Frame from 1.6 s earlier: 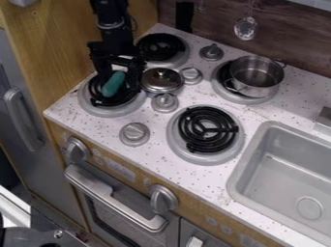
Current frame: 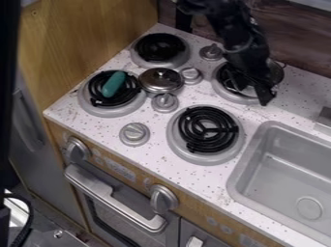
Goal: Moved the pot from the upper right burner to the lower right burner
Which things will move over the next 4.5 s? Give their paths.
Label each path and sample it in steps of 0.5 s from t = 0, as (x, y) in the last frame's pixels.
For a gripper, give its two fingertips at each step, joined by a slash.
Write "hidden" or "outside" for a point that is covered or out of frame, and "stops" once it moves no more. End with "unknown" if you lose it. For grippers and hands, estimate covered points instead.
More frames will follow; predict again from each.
small silver pot: (256, 76) (256, 76) (256, 76) (258, 77) (259, 79) (243, 82) (215, 91) (197, 107) (199, 117) (202, 127)
black robot gripper: (239, 91)/(264, 105) (262, 89)/(284, 105) (268, 82)/(287, 96) (260, 89)/(280, 106) (258, 96)/(272, 108) (256, 97)/(261, 101) (233, 103)/(237, 107) (219, 127)/(224, 131) (220, 135)/(238, 139) (216, 144)/(247, 153)

